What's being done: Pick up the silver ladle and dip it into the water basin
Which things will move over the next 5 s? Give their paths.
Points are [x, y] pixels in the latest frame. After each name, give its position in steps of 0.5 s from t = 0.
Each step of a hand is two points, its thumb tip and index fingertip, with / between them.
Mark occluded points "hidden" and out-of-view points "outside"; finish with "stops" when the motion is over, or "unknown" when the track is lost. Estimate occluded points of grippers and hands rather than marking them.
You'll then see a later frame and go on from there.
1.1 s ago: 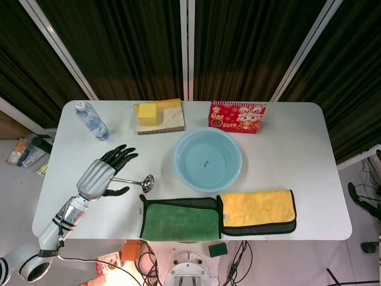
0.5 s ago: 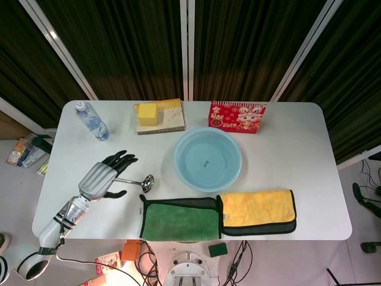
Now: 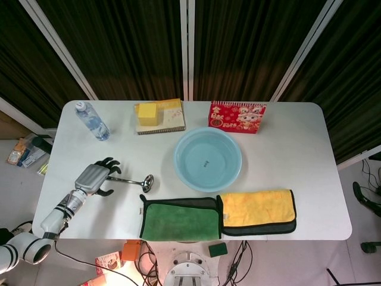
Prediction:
silver ladle: [123, 181] [123, 181] [123, 181] [124, 181] [125, 180] [126, 179] [126, 178] [129, 176] [138, 169] [155, 158] [170, 149]
robot hand: [113, 191]/[121, 173] [121, 187]/[126, 173] [123, 185]/[126, 176] [124, 182]/[125, 179] [125, 181]/[125, 177] [126, 180]/[126, 176] [127, 179]/[127, 175] [129, 178]/[129, 175] [138, 170]/[138, 167] [153, 159]/[154, 155] [168, 151]/[170, 147]

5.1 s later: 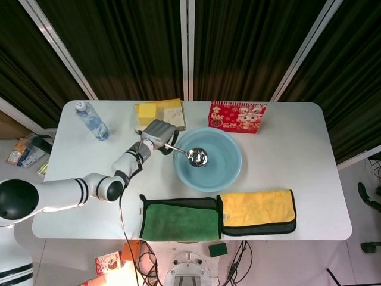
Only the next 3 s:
silver ladle: [173, 148] [176, 149] [180, 149] [180, 152] stops
robot hand: [171, 149]/[173, 145] [173, 151]/[175, 147] [177, 151]/[178, 148] stops

